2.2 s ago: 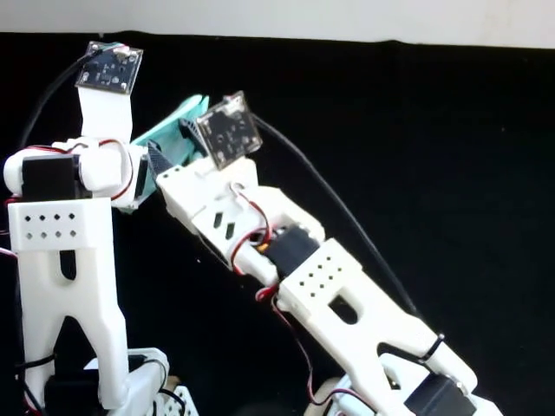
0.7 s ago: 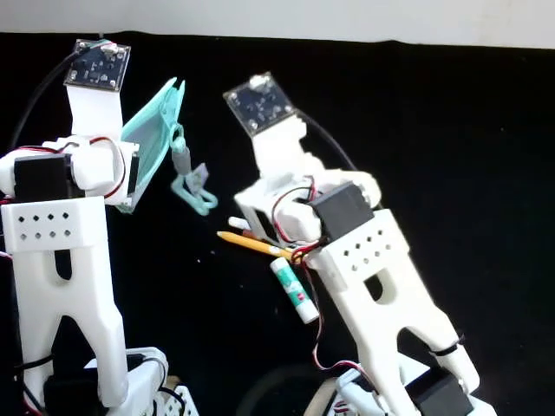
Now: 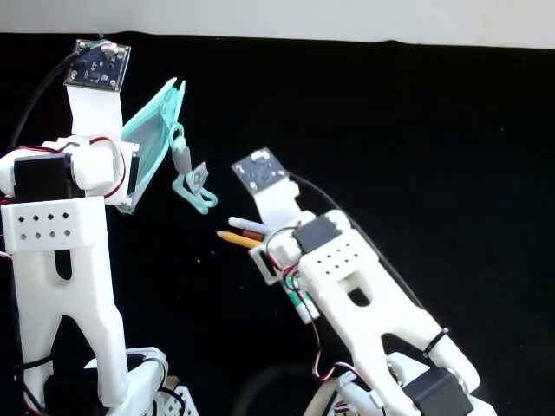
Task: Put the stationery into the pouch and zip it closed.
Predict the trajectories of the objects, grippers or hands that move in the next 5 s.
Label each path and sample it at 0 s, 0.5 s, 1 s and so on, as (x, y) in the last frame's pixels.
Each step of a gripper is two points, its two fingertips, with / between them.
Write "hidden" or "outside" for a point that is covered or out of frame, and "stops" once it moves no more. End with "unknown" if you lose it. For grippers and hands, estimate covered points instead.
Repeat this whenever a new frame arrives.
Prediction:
green and white glue stick: (294, 290) (294, 290) (294, 290) (295, 294) (296, 297) (285, 283) (263, 219) (239, 152) (204, 112) (166, 90) (147, 90)
right gripper: (275, 276)/(301, 261) (278, 286)/(303, 273) (280, 291)/(303, 279) (282, 292)/(302, 281) (284, 293)/(301, 283) (272, 276)/(290, 267) (246, 211)/(272, 202) (215, 134)/(250, 122) (180, 92)/(215, 80) (143, 71)/(177, 58) (125, 71)/(157, 60)

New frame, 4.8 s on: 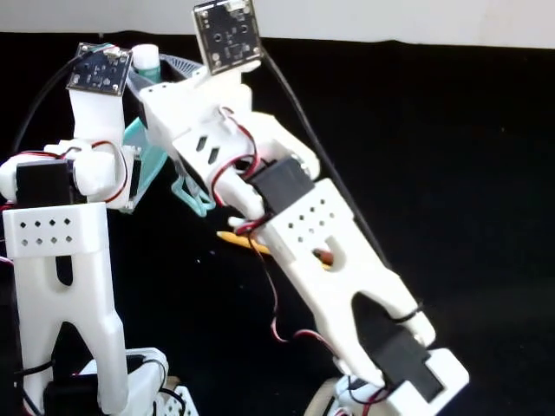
teal mesh zipper pouch: (148, 144) (140, 141) (137, 141) stops
left gripper: (119, 152)/(124, 153) (108, 148)/(114, 149) (103, 147)/(108, 147) stops
right gripper: (128, 68)/(160, 56) (121, 75)/(153, 66) (118, 88)/(153, 75) (116, 95)/(153, 81) (141, 84)/(180, 71) (205, 77)/(245, 68) (234, 156)/(266, 138) (255, 221)/(274, 195) (268, 244)/(278, 218) (270, 246)/(278, 222) (270, 240)/(278, 219)

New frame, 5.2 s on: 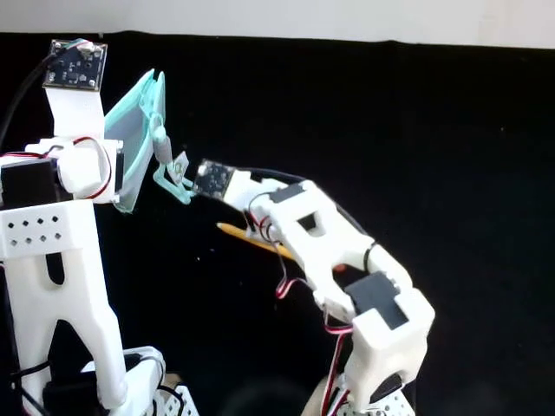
black marker with brown caps: (293, 243) hidden hidden hidden (308, 216) (315, 201) (302, 168) (274, 132) (241, 92) (200, 66) (156, 53)
pastel blue and pink pen: hidden hidden hidden hidden (297, 211) (301, 195) hidden hidden (305, 177) hidden hidden
right gripper: (269, 237)/(278, 216) (275, 227)/(286, 208) (282, 218)/(293, 201) (284, 208)/(292, 196) (286, 205)/(292, 197) (294, 180)/(300, 175) (285, 139)/(293, 135) (261, 97)/(271, 94) (227, 48)/(239, 45) (182, 14)/(199, 12) (135, 0)/(156, 0)

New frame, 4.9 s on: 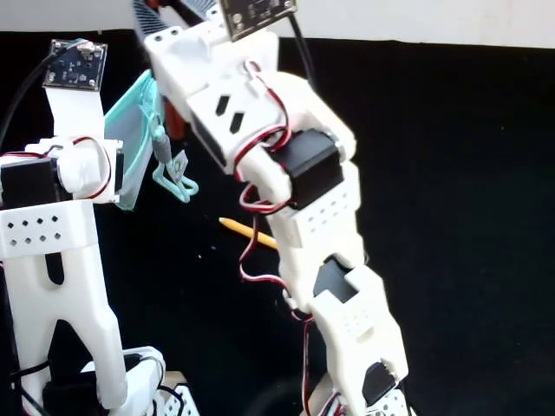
teal mesh zipper pouch: (133, 138) (133, 138) (126, 136) (121, 132) (121, 131) (121, 130) (121, 128) (141, 130) (166, 133) (136, 127) (134, 127)
green and white glue stick: hidden hidden hidden hidden hidden hidden hidden hidden (153, 180) (137, 177) (134, 179)
black marker with brown caps: (161, 54) (133, 49) (124, 63) (121, 81) (111, 105) (110, 104) (109, 103) (134, 103) (164, 104) (117, 101) hidden
left gripper: (100, 146)/(105, 146) (100, 146)/(105, 146) (92, 142)/(97, 142) (86, 138)/(92, 138) (85, 136)/(90, 136) (85, 131)/(90, 131) (85, 126)/(90, 126) (107, 121)/(113, 121) (135, 115)/(140, 116) (90, 112)/(95, 112) (88, 115)/(94, 115)
right gripper: (139, 0)/(160, 0) (119, 0)/(136, 0) (109, 4)/(128, 0) (112, 31)/(133, 27) (112, 66)/(135, 67) (131, 65)/(158, 67) (150, 63)/(182, 68) (207, 80)/(238, 80) (275, 102)/(304, 95) (273, 106)/(302, 98) (252, 91)/(283, 84)

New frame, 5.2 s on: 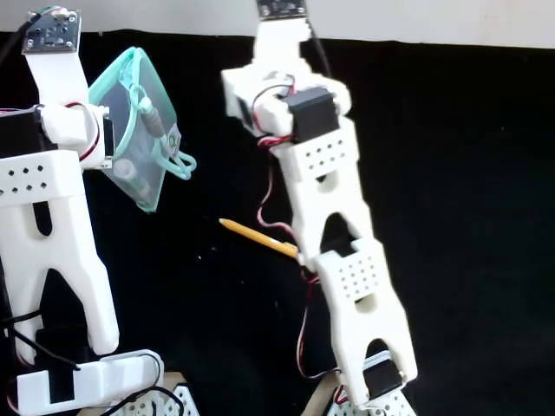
teal mesh zipper pouch: (134, 127) (133, 126) (134, 127) (134, 127) (128, 127) (115, 127) (103, 127) (91, 127) (87, 125) (93, 122) (114, 120)
green and white glue stick: (133, 180) (132, 180) (133, 180) (133, 180) (130, 180) (124, 179) (113, 178) (102, 177) (96, 175) (98, 172) (109, 169)
orange pen: (273, 244) (273, 244) (273, 244) (273, 244) (273, 244) (273, 244) (273, 244) (273, 244) (265, 232) (244, 202) (232, 162)
left gripper: (88, 116)/(93, 116) (87, 116)/(92, 116) (88, 116)/(93, 116) (88, 116)/(93, 116) (81, 117)/(86, 117) (65, 120)/(70, 120) (53, 122)/(58, 121) (41, 124)/(46, 123) (38, 123)/(43, 122) (49, 119)/(54, 119) (77, 115)/(82, 114)
right gripper: (244, 85)/(275, 79) (260, 128)/(288, 118) (238, 179)/(263, 165) (241, 207)/(263, 193) (244, 228)/(263, 214) (246, 240)/(263, 224) (245, 239)/(258, 225) (244, 237)/(253, 226) (238, 221)/(245, 212) (223, 182)/(232, 176) (213, 132)/(224, 127)

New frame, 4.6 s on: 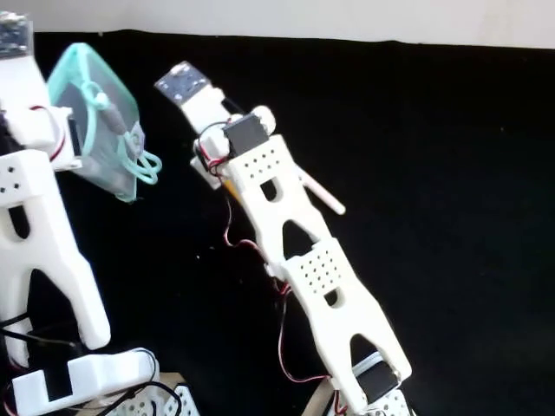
teal mesh zipper pouch: (95, 121) (119, 119) (125, 119) (126, 119) (127, 119) (127, 119) (127, 119) (125, 119) (122, 119) stops
green and white glue stick: (99, 172) (112, 169) (115, 168) stops
orange pen: (240, 196) (229, 154) (207, 104) (182, 51) (151, 19) (117, 13) (121, 56) (129, 97) (130, 125) (128, 137) (127, 139)
left gripper: (51, 119)/(56, 118) (83, 114)/(88, 114) (90, 112)/(95, 112) (91, 112)/(97, 112) (92, 112)/(97, 112) (92, 112)/(97, 112) (92, 112)/(97, 112) (88, 112)/(93, 112) (84, 112)/(89, 112) (80, 112)/(85, 112) (78, 113)/(83, 113)
right gripper: (220, 174)/(229, 168) (212, 121)/(223, 117) (191, 71)/(206, 68) (167, 20)/(186, 19) (140, 0)/(160, 0) (105, 0)/(127, 0) (101, 23)/(123, 18) (111, 57)/(132, 51) (118, 92)/(143, 83) (128, 108)/(156, 94) (169, 112)/(200, 96)

